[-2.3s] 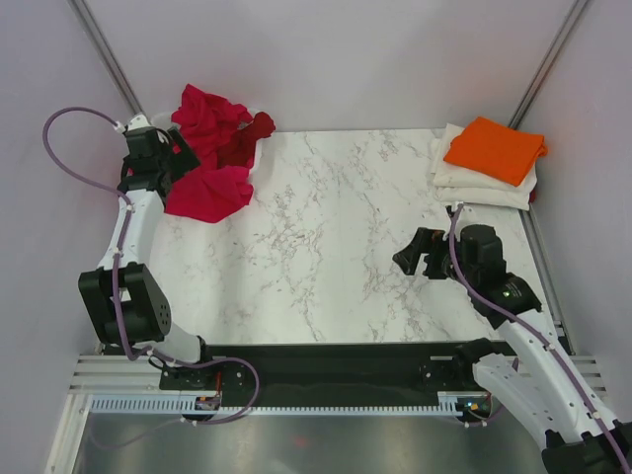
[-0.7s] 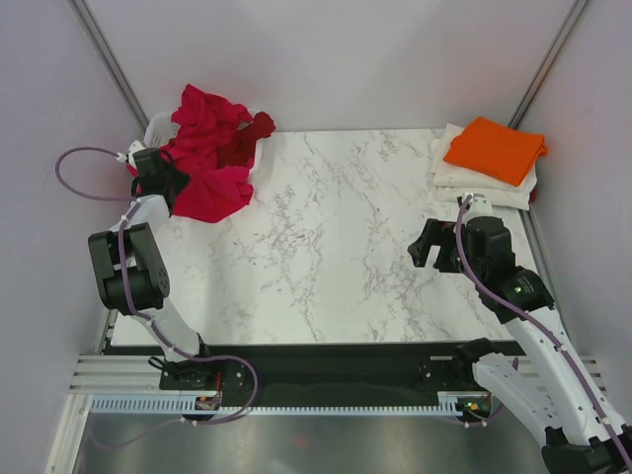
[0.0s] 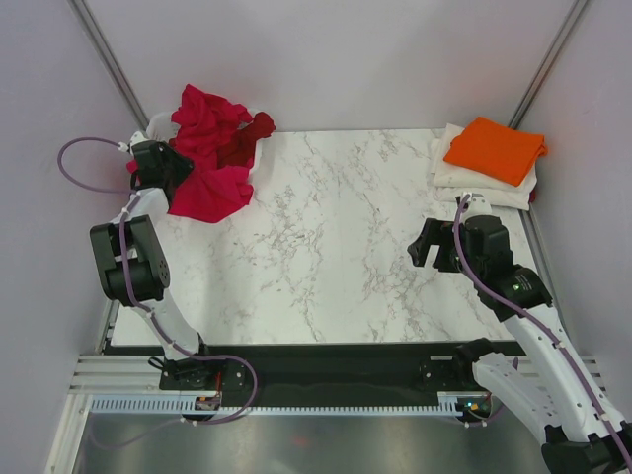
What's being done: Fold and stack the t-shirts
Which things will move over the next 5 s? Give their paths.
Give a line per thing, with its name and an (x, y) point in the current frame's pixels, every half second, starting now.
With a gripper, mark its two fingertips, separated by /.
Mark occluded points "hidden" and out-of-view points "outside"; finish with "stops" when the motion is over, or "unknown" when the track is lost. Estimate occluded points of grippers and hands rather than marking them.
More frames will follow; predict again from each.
robot's left gripper: (184, 170)/(192, 161) (197, 165)/(197, 165) (183, 123)/(188, 119) (179, 162)/(192, 151) (179, 164)/(191, 152) (178, 168)/(191, 156) (171, 170)/(184, 159) (165, 169)/(179, 158) (170, 178)/(184, 167) (170, 174)/(183, 164) (172, 172)/(185, 161)

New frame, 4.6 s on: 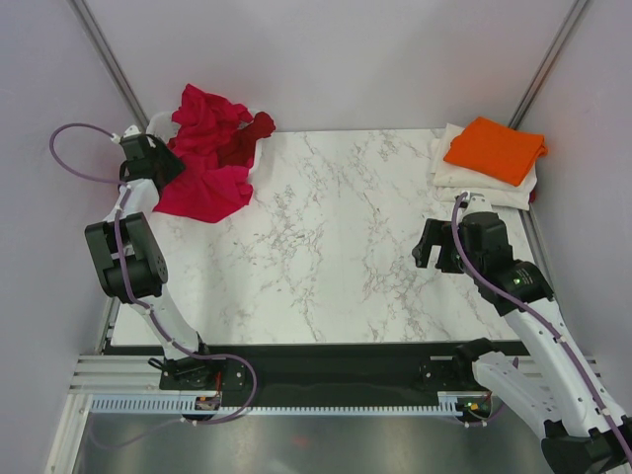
crimson t-shirt: (205, 128) (205, 128) (205, 128) (210, 130) (217, 133) (217, 133) (217, 133) (217, 133) (229, 108) (282, 215) (308, 276)
robot's left gripper: (170, 174)/(183, 163) (172, 171)/(185, 161) (182, 168)/(182, 168) (183, 129)/(183, 129) (174, 85)/(174, 85) (204, 159)/(231, 148) (188, 147)/(216, 137) (210, 159)/(210, 159) (231, 73)/(231, 73) (187, 136)/(224, 144) (216, 225)/(244, 227)
robot's right gripper: (414, 251)/(448, 253) (414, 251)/(448, 253) (414, 251)/(448, 253) (414, 250)/(448, 253) (415, 250)/(449, 252) (415, 249)/(449, 252) (412, 250)/(446, 253) (411, 251)/(445, 253) (413, 250)/(447, 252) (418, 247)/(453, 251) (397, 256)/(427, 260)

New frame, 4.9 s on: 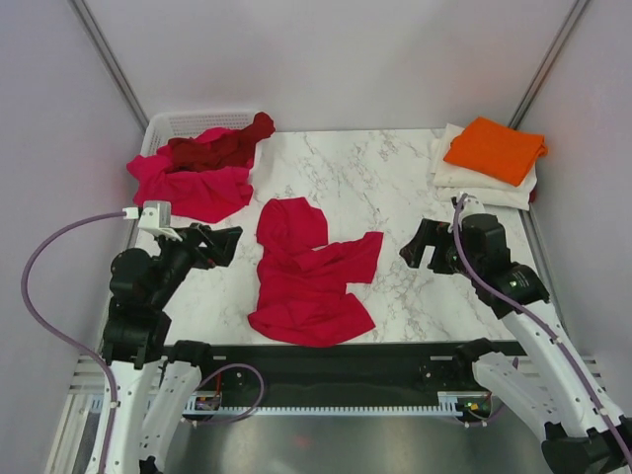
crimson t-shirt: (308, 276) (308, 276) (308, 276) (308, 276) (307, 274) (305, 274) (304, 275) (319, 255) (375, 222) (407, 265) (362, 260)
robot's left gripper: (210, 225)/(240, 226) (291, 277)/(313, 286) (347, 303)/(374, 318) (362, 317)/(384, 331) (353, 320)/(353, 320) (297, 306)/(297, 306) (295, 306)/(295, 306) (296, 293)/(296, 293) (256, 212)/(256, 212) (195, 204)/(195, 204) (239, 241)/(239, 241)
robot's right gripper: (402, 251)/(432, 254) (397, 262)/(428, 269) (408, 255)/(441, 263) (418, 252)/(451, 262) (410, 255)/(443, 264) (373, 248)/(399, 258) (363, 245)/(371, 249) (372, 234)/(372, 234) (473, 119)/(473, 119) (538, 130)/(538, 130) (380, 146)/(410, 152)

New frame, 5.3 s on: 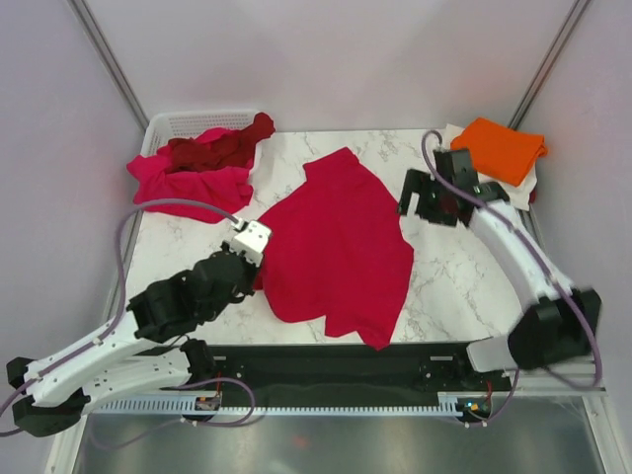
crimson t-shirt: (338, 253) (338, 253) (338, 253) (338, 253) (335, 244) (339, 238) (371, 266) (353, 255) (367, 239) stops
robot's left gripper: (259, 256)/(259, 256) (262, 256)/(262, 256) (263, 258)/(263, 258) (263, 258)/(263, 258) (262, 257)/(262, 257) (205, 187)/(205, 187) (164, 171)/(164, 171) (254, 147)/(254, 147) (226, 163)/(255, 163) (283, 232)/(305, 232) (286, 279)/(307, 279)
robot's right gripper: (396, 212)/(427, 220) (373, 314)/(399, 318) (366, 338)/(393, 337) (370, 341)/(390, 341) (381, 326)/(381, 326) (475, 184)/(475, 184) (530, 159)/(530, 159) (430, 108)/(444, 110) (396, 142)/(425, 150) (369, 221)/(398, 224) (375, 269)/(404, 274)

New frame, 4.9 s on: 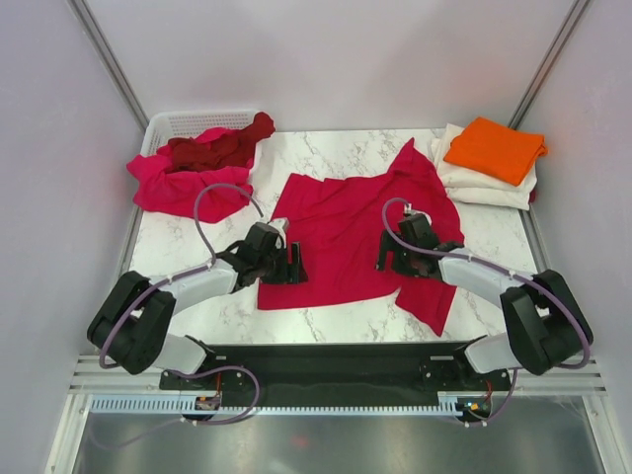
crimson t-shirt: (367, 239) (365, 261) (361, 274) (360, 276) (357, 272) (353, 267) stops
robot's left gripper: (286, 278)/(307, 278) (275, 310)/(296, 308) (283, 242)/(310, 241) (279, 207)/(303, 202) (263, 202)/(286, 196) (257, 205)/(282, 200) (270, 182)/(297, 182) (270, 192)/(296, 192) stops
robot's right gripper: (376, 267)/(405, 272) (366, 318)/(398, 321) (381, 237)/(414, 246) (387, 215)/(417, 224) (398, 218)/(426, 230) (380, 188)/(401, 202) (381, 164)/(399, 175) (383, 174)/(399, 183) (388, 180)/(389, 180) (378, 172)/(392, 177) (382, 179)/(389, 182)

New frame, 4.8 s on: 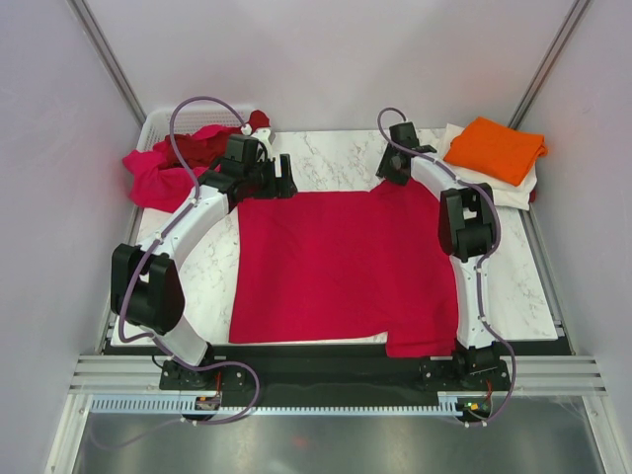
crimson t-shirt: (353, 267) (353, 267) (353, 267) (353, 267) (353, 267) (352, 267) (349, 266) (351, 261) (358, 252) (363, 247) (363, 247)
robot's left gripper: (270, 191)/(296, 191) (270, 191)/(296, 191) (269, 191)/(296, 191) (269, 191)/(296, 191) (269, 191)/(296, 191) (269, 191)/(296, 192) (269, 191)/(296, 192) (269, 192)/(296, 192) (269, 192)/(296, 192) (266, 192)/(294, 194) (269, 283)/(297, 283)
robot's right gripper: (381, 177)/(393, 182) (384, 182)/(384, 182) (383, 179)/(386, 180) (377, 179)/(394, 182) (375, 191)/(389, 193) (379, 183)/(379, 183) (346, 166)/(372, 169) (366, 170)/(392, 175) (384, 154)/(407, 163) (382, 148)/(406, 159) (398, 146)/(425, 158)

